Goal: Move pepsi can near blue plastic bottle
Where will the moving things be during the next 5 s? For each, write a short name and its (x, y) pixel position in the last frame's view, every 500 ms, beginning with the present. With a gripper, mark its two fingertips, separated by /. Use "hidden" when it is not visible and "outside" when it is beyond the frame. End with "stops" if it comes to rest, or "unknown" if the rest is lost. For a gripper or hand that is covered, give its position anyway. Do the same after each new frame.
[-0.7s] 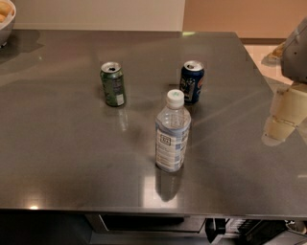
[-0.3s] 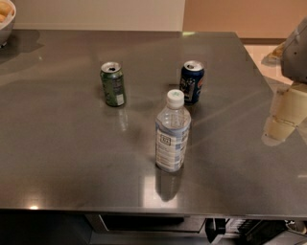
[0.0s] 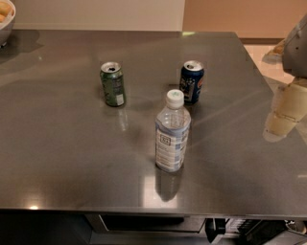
blue Pepsi can: (192, 82) (192, 82) (192, 82) (192, 82) (192, 82) (192, 82) (192, 82) (191, 82) (189, 85) (188, 91) (191, 103)
robot gripper: (271, 138)/(265, 59) (254, 116)/(255, 48) (235, 100)/(242, 42) (217, 92)/(230, 42) (205, 89)/(219, 48) (200, 88)/(212, 56) (196, 86)/(204, 64) (193, 86)/(199, 70) (192, 89)/(196, 72) (192, 94)/(195, 76) (196, 107)/(198, 87)

